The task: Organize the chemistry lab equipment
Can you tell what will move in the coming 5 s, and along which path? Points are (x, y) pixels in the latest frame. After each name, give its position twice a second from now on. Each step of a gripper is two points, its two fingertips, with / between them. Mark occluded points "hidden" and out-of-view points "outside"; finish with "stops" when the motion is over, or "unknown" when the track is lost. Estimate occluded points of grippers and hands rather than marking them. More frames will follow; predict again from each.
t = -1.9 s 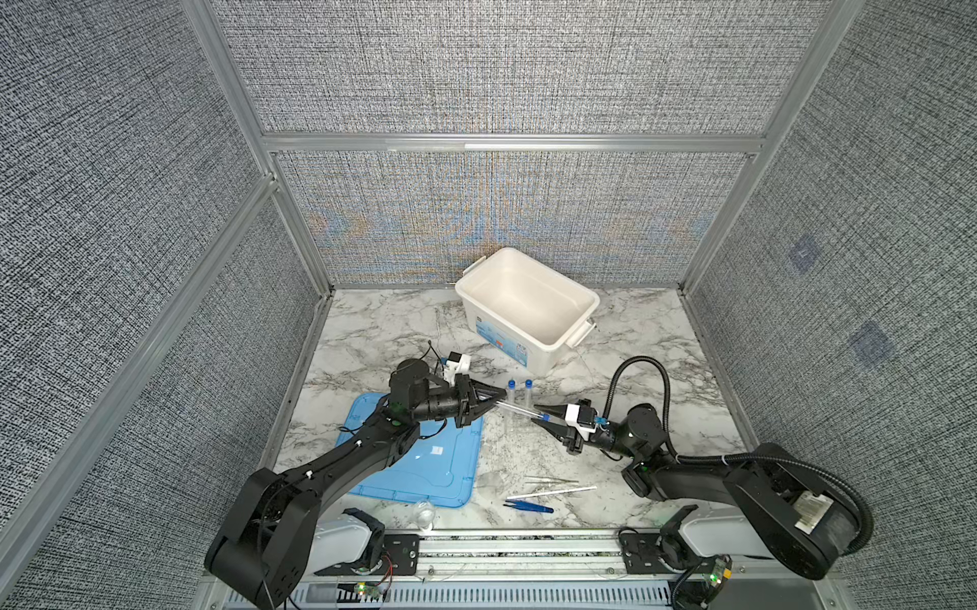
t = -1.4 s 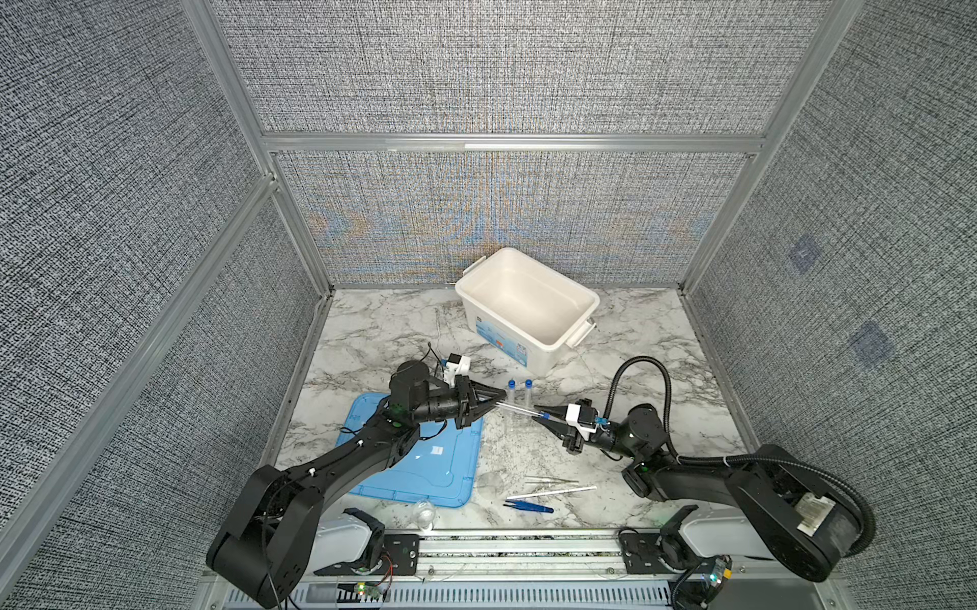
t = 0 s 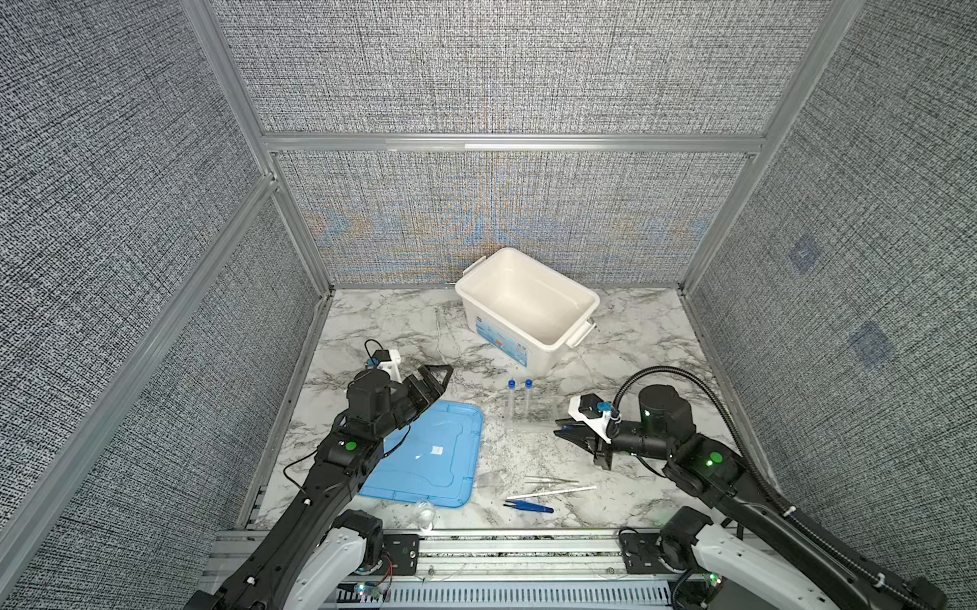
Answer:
blue-capped test tube: (550, 427) (571, 427) (562, 406) (553, 398) (549, 395) (549, 395) (549, 394) (546, 395) stops
robot's left gripper: (432, 388)/(451, 368) (414, 397)/(442, 381) (413, 401)/(445, 393) stops
robot's right gripper: (555, 430)/(556, 426) (576, 421)/(577, 417) (569, 395)/(570, 391) (560, 386)/(561, 382) (553, 385)/(554, 381) (556, 386)/(557, 382) (553, 384)/(554, 380) (550, 385)/(551, 380) (547, 386)/(549, 381) stops

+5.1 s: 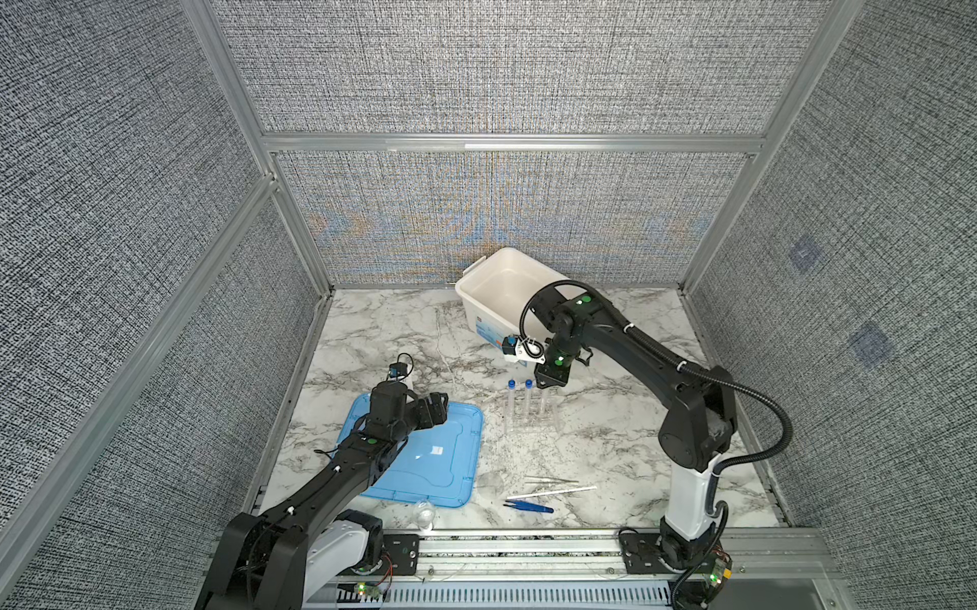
robot's left gripper: (414, 402)/(446, 397) (414, 402)/(446, 396) (414, 402)/(446, 396) (417, 398)/(449, 396) (408, 378)/(443, 374) (397, 375)/(434, 366) (376, 386)/(415, 369) (365, 403)/(403, 382) (373, 405)/(409, 383) stops
robot's right gripper: (541, 387)/(542, 381) (541, 388)/(543, 383) (543, 387)/(546, 376) (544, 371)/(551, 356) (551, 342)/(585, 322) (543, 386)/(563, 370) (504, 463)/(515, 436) (486, 479)/(497, 458) (491, 482)/(494, 475) (486, 481)/(491, 470) (482, 476)/(486, 469)

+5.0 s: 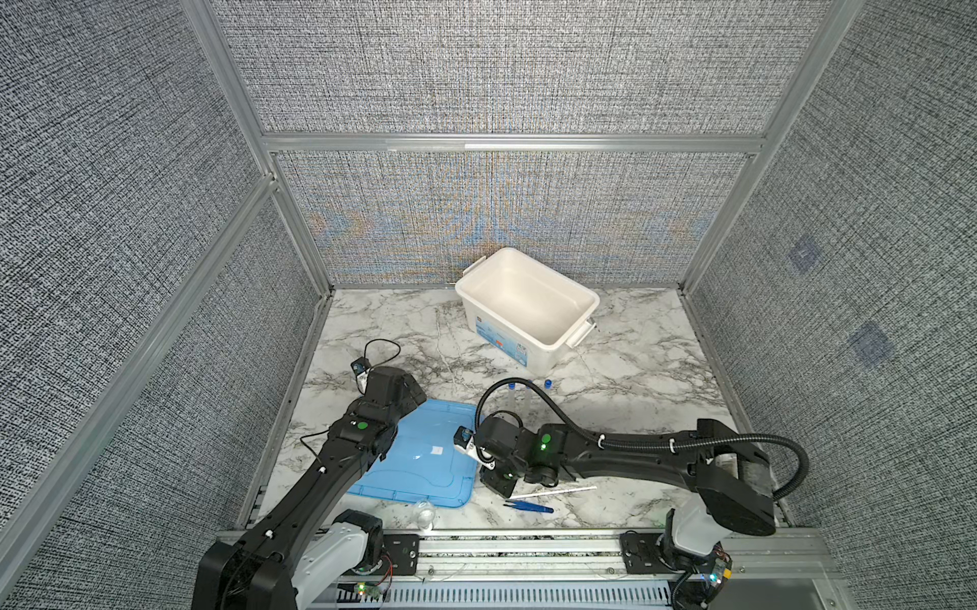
robot's left gripper: (378, 405)/(413, 383) (380, 403)/(414, 381) (377, 392)/(412, 371) (384, 392)/(419, 373) (408, 374)/(442, 361) (417, 370)/(450, 359) (416, 368)/(449, 354) (429, 330)/(460, 317) (440, 307)/(473, 296) (448, 311)/(475, 304) (469, 328)/(492, 319)
robot's right gripper: (482, 476)/(486, 469) (484, 471)/(485, 469) (500, 382)/(502, 380) (546, 296)/(547, 296) (544, 310)/(545, 310) (546, 337)/(546, 337) (546, 337)/(549, 335) (544, 321)/(553, 316) (528, 310)/(544, 302) (531, 314)/(548, 307) (535, 314)/(553, 306)

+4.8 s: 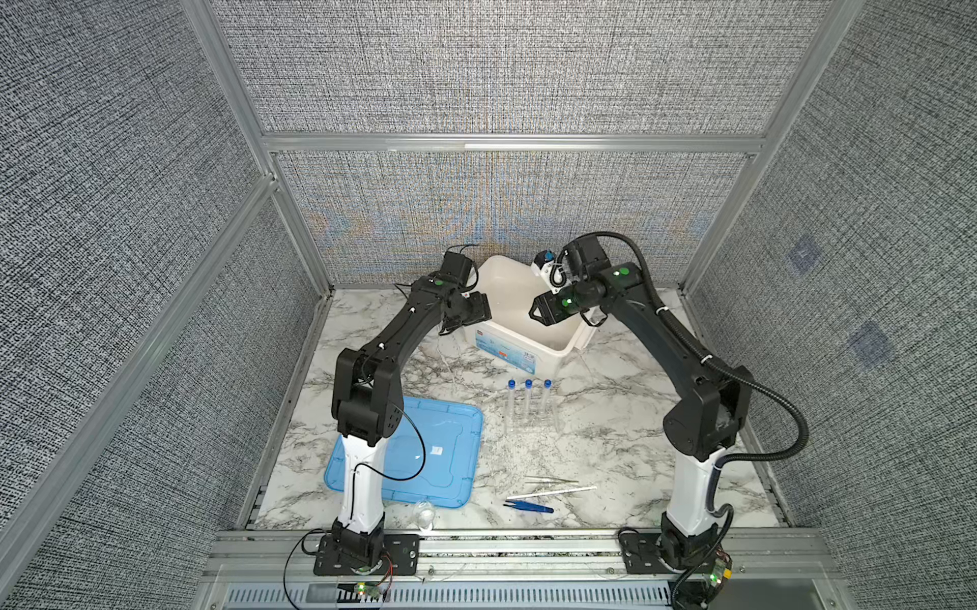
small clear glass flask: (426, 518) (426, 518) (426, 518) (426, 518) (426, 518) (426, 518) (429, 519) (438, 489) (450, 438) (475, 371) (530, 318)
robot's left gripper: (464, 321)/(489, 313) (478, 341)/(500, 332) (476, 341)/(501, 332) (435, 338)/(470, 321) (345, 390)/(379, 362) (334, 417)/(362, 382) (338, 417)/(363, 381) (340, 414)/(364, 379) (340, 412)/(365, 377) (361, 399)/(382, 366) (371, 394)/(393, 365)
robot's right gripper: (533, 314)/(550, 306) (531, 308)/(549, 300) (521, 314)/(539, 304) (492, 339)/(509, 320) (446, 470)/(442, 442) (420, 515)/(409, 493) (426, 512)/(420, 501) (416, 510)/(415, 509) (417, 490)/(417, 489) (475, 363)/(475, 362) (537, 307)/(538, 307)

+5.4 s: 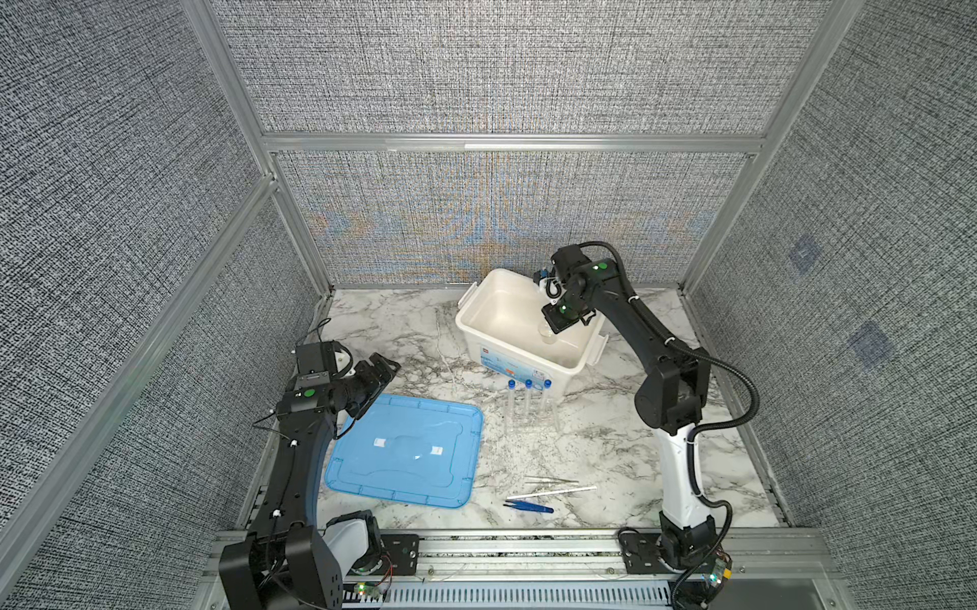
small clear glass flask: (550, 331) (568, 339) stops
robot's right gripper: (554, 324)/(554, 324) (570, 333)/(570, 333) (569, 341)/(569, 340) (568, 341)/(570, 337) (564, 323)/(568, 315) (557, 302)/(562, 292) (517, 363)/(520, 346) (505, 481)/(502, 463) (518, 520)/(515, 505) (515, 522)/(512, 507) (538, 528)/(530, 509)

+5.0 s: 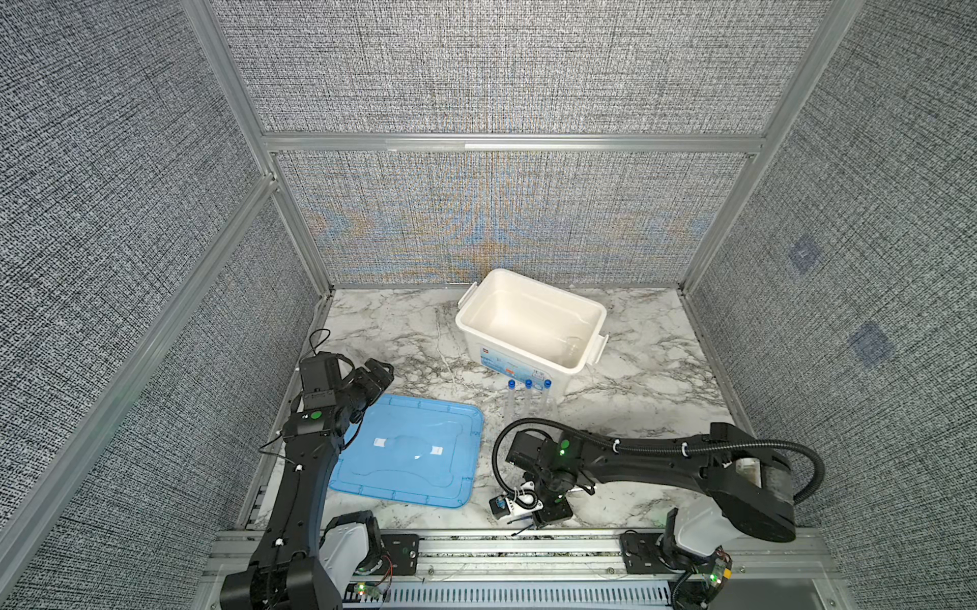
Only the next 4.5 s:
blue plastic tweezers: (530, 525) (528, 518) (518, 500) (508, 392) (534, 303) (539, 318) (542, 330) stops
robot's left gripper: (370, 395)/(392, 367) (371, 397)/(393, 370) (370, 395)/(392, 368) (370, 385)/(392, 359) (383, 384)/(407, 361) (383, 393)/(408, 369) (383, 395)/(408, 371) (384, 394)/(408, 370) (390, 392)/(415, 370) (389, 388)/(415, 367)
robot's right gripper: (538, 528)/(530, 509) (536, 518)/(532, 510) (531, 513)/(531, 512) (512, 394)/(512, 394) (538, 309)/(539, 309) (543, 323)/(543, 322) (546, 328)/(549, 323) (547, 306)/(553, 297) (552, 323)/(561, 311) (533, 458)/(530, 437)

